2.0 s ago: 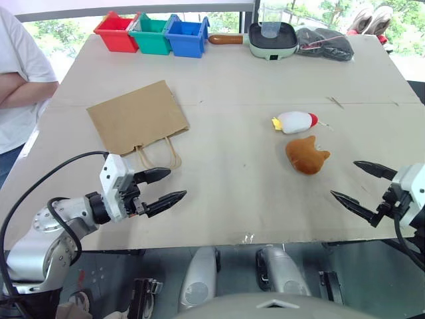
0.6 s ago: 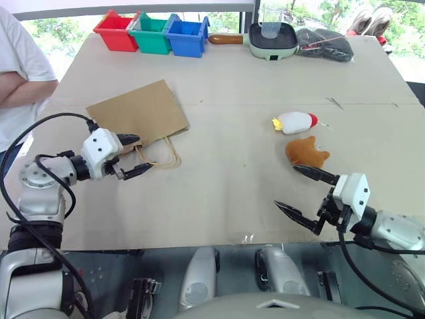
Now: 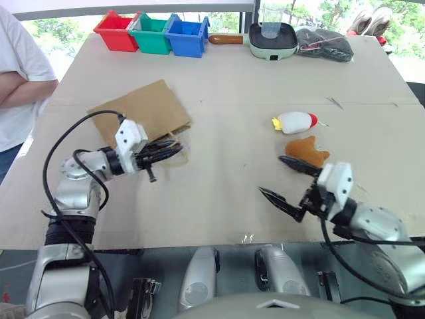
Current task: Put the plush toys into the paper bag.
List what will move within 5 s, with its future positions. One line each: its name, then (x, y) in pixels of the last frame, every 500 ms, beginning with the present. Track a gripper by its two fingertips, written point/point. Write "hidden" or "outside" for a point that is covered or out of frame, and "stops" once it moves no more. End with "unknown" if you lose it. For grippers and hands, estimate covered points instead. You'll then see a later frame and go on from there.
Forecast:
brown paper bag: (139, 118) (188, 134) (200, 132) (201, 136) (211, 139) (220, 142) (213, 140) (205, 139) (209, 142) (212, 143) (208, 141)
brown plush toy: (307, 155) (307, 155) (307, 155) (307, 155) (307, 155) (307, 155) (303, 154) (300, 154) (303, 154) (304, 155) (283, 153)
left gripper: (179, 142)/(183, 147) (213, 130)/(216, 134) (221, 98)/(223, 102) (213, 92)/(215, 96) (232, 107)/(234, 110) (252, 121)/(254, 124) (230, 93)/(233, 96) (208, 65)/(211, 69) (210, 80)/(212, 83) (219, 96)/(222, 98) (228, 94)/(231, 97)
right gripper: (278, 157)/(258, 187) (218, 154)/(216, 158) (206, 154)/(205, 158) (220, 155)/(218, 159) (229, 155)/(228, 159) (241, 153)/(240, 157) (228, 151)/(227, 155) (216, 149)/(214, 153) (244, 141)/(235, 151) (294, 138)/(282, 153) (287, 153)/(285, 158)

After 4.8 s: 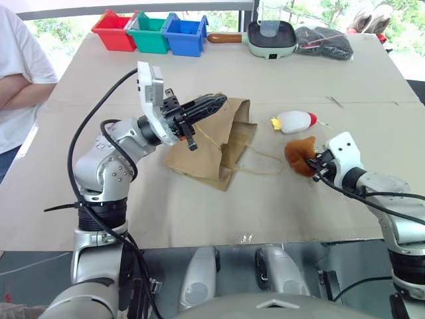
brown paper bag: (211, 142) (204, 139) (196, 144) (190, 152) (188, 153) (193, 149) (181, 160) (179, 183) (200, 162) (219, 132) (222, 130)
brown plush toy: (302, 156) (253, 148) (223, 150) (210, 159) (207, 160) (212, 154) (203, 157) hidden hidden (233, 141) (232, 142)
white and red plush toy: (294, 122) (291, 121) (291, 121) (292, 121) (291, 121) (254, 125) (213, 135) (194, 146) (213, 132) (238, 115) (243, 116)
left gripper: (224, 95)/(227, 98) (233, 93)/(236, 95) (228, 95)/(231, 98) (213, 102)/(216, 105) (211, 98)/(213, 100) (217, 92)/(220, 95) (226, 98)/(228, 101) (224, 105)/(226, 108) (225, 80)/(228, 83) (218, 67)/(221, 70) (190, 92)/(193, 94)
right gripper: (307, 158)/(305, 163) (257, 144)/(255, 150) (230, 143)/(225, 156) (236, 136)/(227, 159) (286, 117)/(284, 120) (256, 117)/(251, 122) (219, 129)/(216, 135) (213, 140)/(208, 155) (262, 132)/(248, 148) (294, 127)/(276, 136) (274, 133)/(260, 139)

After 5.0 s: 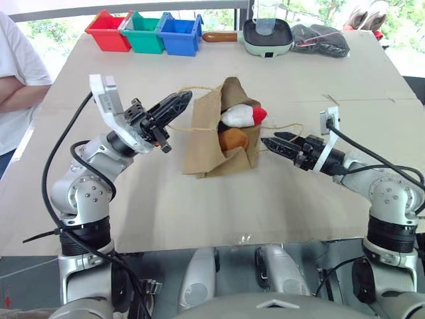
brown paper bag: (222, 130) (231, 136) (237, 141) (238, 142) (240, 141) (240, 139) (246, 135) (244, 136) (233, 130) (229, 126) (231, 124)
brown plush toy: (232, 142) (239, 147) (244, 152) (244, 155) (243, 154) (239, 150) (240, 144) hidden hidden hidden hidden
white and red plush toy: (243, 116) (251, 124) (256, 129) (255, 131) (255, 130) (252, 127) (255, 125) (258, 130) (252, 129) hidden hidden
left gripper: (190, 92)/(193, 94) (188, 82)/(191, 84) (192, 79)/(195, 82) (191, 88)/(197, 98) (190, 123)/(197, 142) (199, 149)/(215, 173) (216, 148)/(230, 163) (210, 139)/(216, 143) (202, 127)/(207, 130) (173, 136)/(181, 145) (157, 163)/(168, 176)
right gripper: (274, 133)/(260, 139) (263, 98)/(256, 103) (260, 87)/(252, 102) (283, 116)/(269, 147) (290, 150)/(281, 173) (254, 164)/(250, 174) (227, 163)/(225, 169) (265, 154)/(253, 177) (293, 147)/(273, 176) (310, 147)/(289, 177) (329, 148)/(307, 175)

